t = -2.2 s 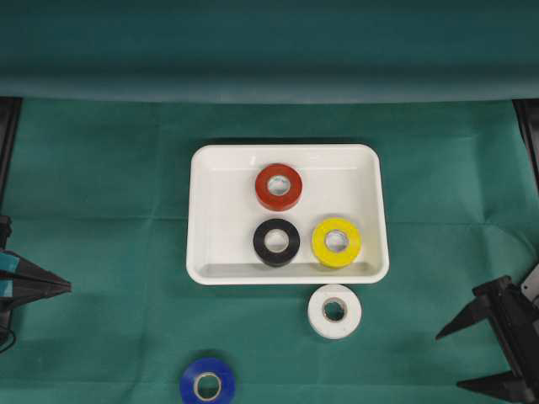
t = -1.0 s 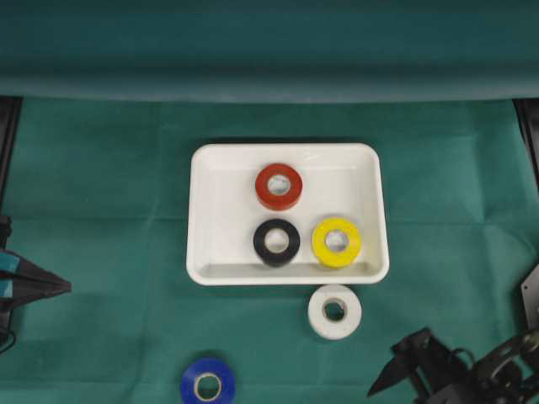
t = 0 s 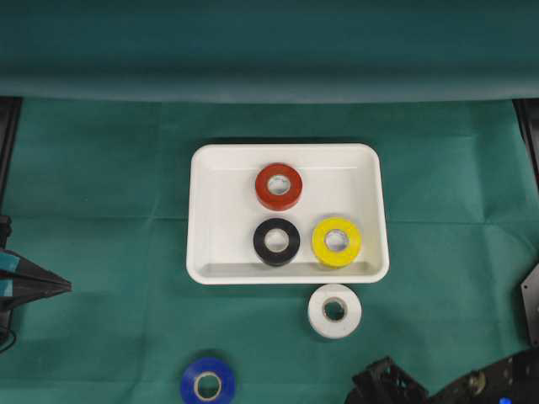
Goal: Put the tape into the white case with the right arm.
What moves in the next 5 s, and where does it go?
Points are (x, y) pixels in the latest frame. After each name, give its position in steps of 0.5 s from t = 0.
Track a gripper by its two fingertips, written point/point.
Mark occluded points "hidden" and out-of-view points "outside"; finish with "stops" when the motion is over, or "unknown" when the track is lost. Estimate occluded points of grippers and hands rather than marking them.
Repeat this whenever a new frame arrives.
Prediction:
teal tape roll: hidden hidden hidden hidden hidden hidden (354, 350) (343, 254) (345, 205) (340, 195) (334, 190)
right gripper: outside outside outside outside outside outside (355, 348)/(366, 366) (343, 247)/(348, 265) (343, 197)/(347, 216) (360, 187)/(360, 212) (379, 182)/(375, 215)

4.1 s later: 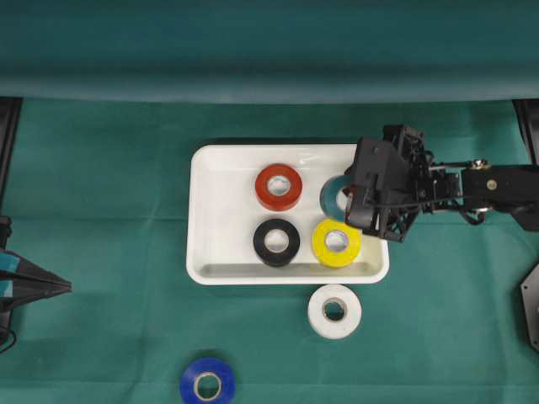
teal tape roll: (345, 199) (339, 194) (333, 190) (327, 185) stops
right gripper: (344, 191)/(347, 210) (363, 186)/(362, 213) (382, 182)/(378, 216) (402, 177)/(393, 219) (441, 191)/(431, 233) (441, 227)/(438, 273) (437, 284)/(446, 330) (436, 289)/(447, 335) (413, 298)/(426, 344) (345, 320)/(360, 367) (269, 344)/(285, 392)

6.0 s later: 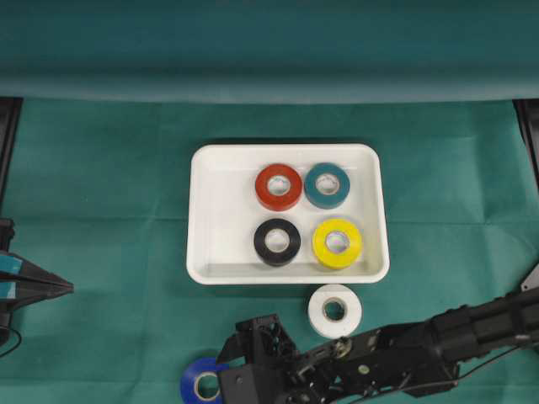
blue tape roll: (207, 385) (207, 385) (208, 384) (209, 383) (212, 378) (210, 361) (209, 326) (216, 227) (222, 182) (233, 206) (233, 206)
right gripper: (216, 363)/(231, 402) (209, 384)/(220, 402) (202, 387)/(212, 402) (204, 388)/(213, 402) (205, 383)/(214, 402) (205, 370)/(212, 387) (205, 335)/(211, 352) (213, 236)/(218, 251) (221, 190)/(225, 205) (227, 184)/(233, 219) (255, 187)/(257, 232)

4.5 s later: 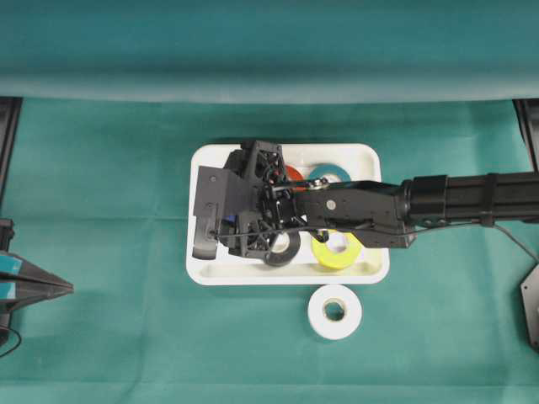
right gripper: (227, 183)/(233, 219) (254, 187)/(257, 232) (320, 200)/(319, 246) (385, 213)/(379, 258) (399, 221)/(393, 264) (399, 278)/(406, 324) (405, 286)/(413, 332) (379, 292)/(387, 338) (354, 298)/(361, 343) (337, 303)/(345, 344) (333, 307)/(341, 341)

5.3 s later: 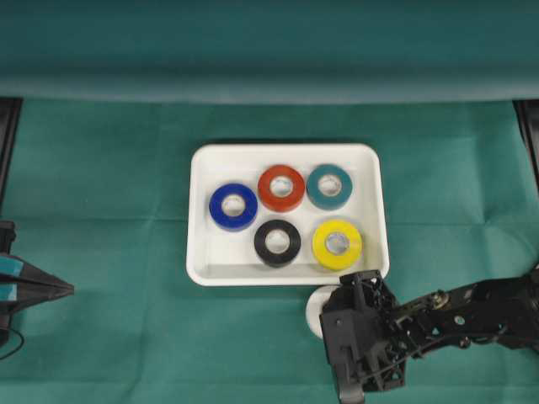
white tape roll: (333, 312) (329, 313) (329, 311) (327, 310) (302, 315) (260, 312) (247, 266) (240, 225) (232, 233) (228, 246) (228, 246)
right gripper: (330, 310)/(339, 339) (329, 320)/(336, 338) (329, 319)/(336, 336) (324, 319)/(332, 336) (298, 324)/(306, 340) (256, 320)/(264, 337) (243, 274)/(249, 291) (237, 233)/(242, 249) (232, 230)/(237, 252) (251, 224)/(255, 262) (301, 225)/(303, 275)

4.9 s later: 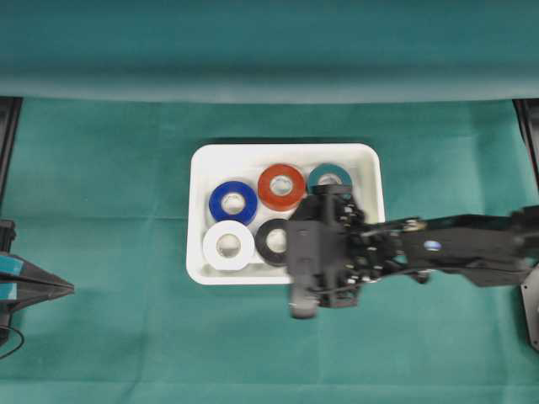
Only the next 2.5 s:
right gripper: (286, 222)/(289, 273) (353, 233)/(353, 281) (399, 240)/(398, 287) (420, 251)/(421, 298) (420, 272)/(427, 323) (431, 301)/(446, 353)

